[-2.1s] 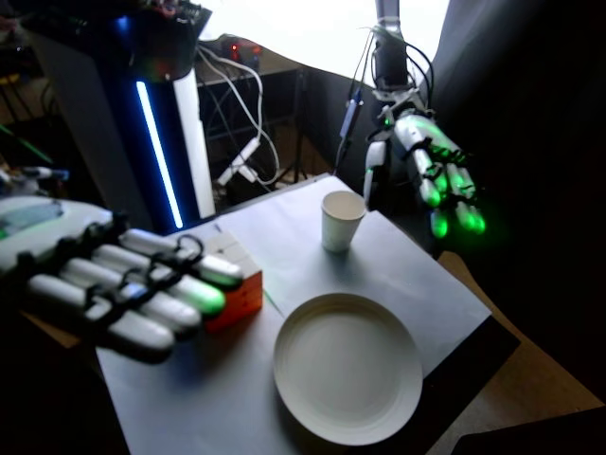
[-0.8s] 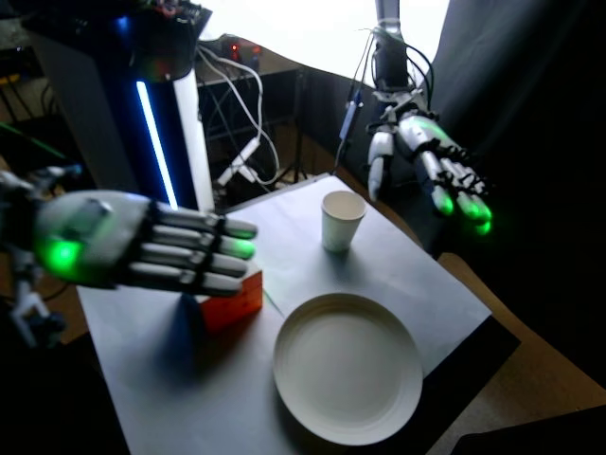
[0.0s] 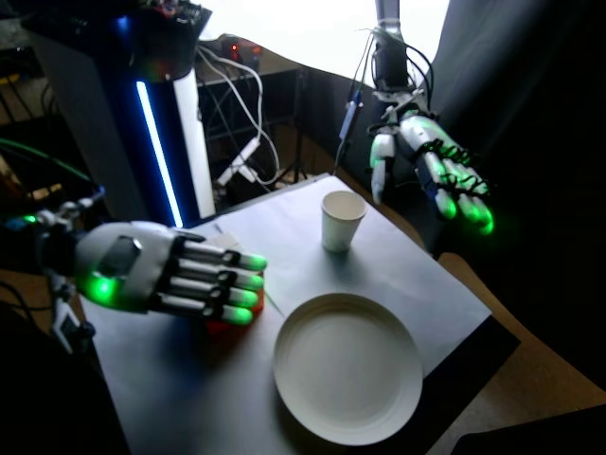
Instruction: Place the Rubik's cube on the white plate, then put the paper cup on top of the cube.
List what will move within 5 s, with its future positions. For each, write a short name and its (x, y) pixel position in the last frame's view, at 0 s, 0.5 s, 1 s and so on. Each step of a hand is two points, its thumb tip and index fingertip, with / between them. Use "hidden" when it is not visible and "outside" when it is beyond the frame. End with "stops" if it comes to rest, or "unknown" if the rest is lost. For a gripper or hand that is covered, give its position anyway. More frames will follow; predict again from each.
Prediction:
Rubik's cube: (219, 282) (217, 286) (221, 281) (258, 287) (312, 305) (344, 340) (351, 356) stops
left robot hand: (185, 265)/(265, 264) (190, 268)/(261, 271) (195, 261)/(263, 261) (230, 263)/(302, 256) (282, 277)/(362, 265) (312, 315)/(399, 317) (311, 320)/(421, 334) (251, 307)/(356, 317) (192, 293)/(291, 300) (133, 280)/(226, 282) (131, 282)/(224, 288)
right robot hand: (378, 203)/(450, 216) (379, 203)/(449, 215) (380, 205)/(448, 216) (383, 206)/(451, 216) (386, 207)/(455, 215) (388, 207)/(462, 215) (393, 207)/(464, 215) (374, 195)/(445, 203) (356, 183)/(425, 192) (337, 172)/(406, 180) (322, 178)/(380, 200)

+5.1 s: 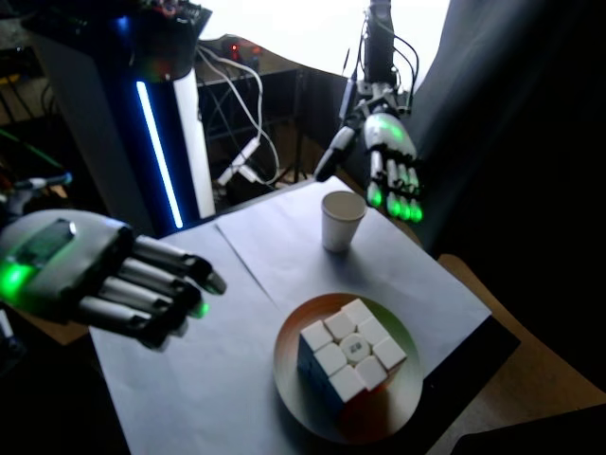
white paper cup: (342, 221) (341, 220) (339, 219) (346, 207) (362, 213) (366, 244) (361, 273) (357, 303) (362, 307) stops
left robot hand: (131, 282)/(223, 289) (135, 283)/(226, 289) (136, 283)/(227, 290) (138, 284)/(229, 291) (139, 285)/(231, 291) (139, 285)/(230, 293) (141, 286)/(232, 293) stops
right robot hand: (319, 179)/(375, 204) (324, 193)/(361, 225) (327, 196)/(349, 237) (333, 181)/(356, 213) (348, 183)/(370, 216) (354, 209)/(375, 250) (346, 240)/(373, 286) (338, 271)/(371, 323) (338, 282)/(383, 342) (335, 279)/(392, 351) (337, 280)/(393, 353)

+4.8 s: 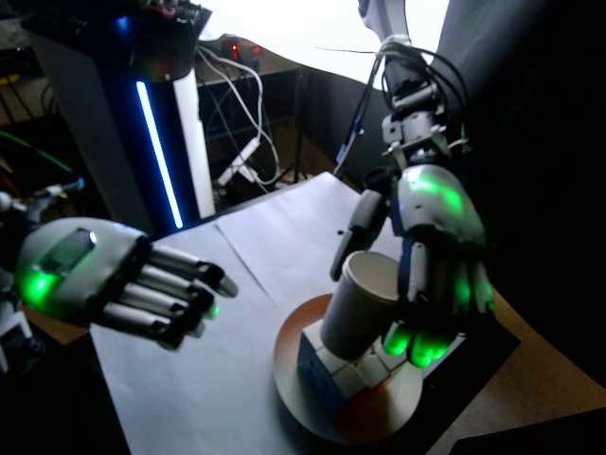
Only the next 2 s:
white paper cup: (361, 304) (367, 306) (374, 309) (380, 312) (383, 314)
right robot hand: (335, 279)/(391, 351) (339, 282)/(395, 355) (339, 248)/(411, 307) (340, 214)/(428, 258) (340, 194)/(437, 228)

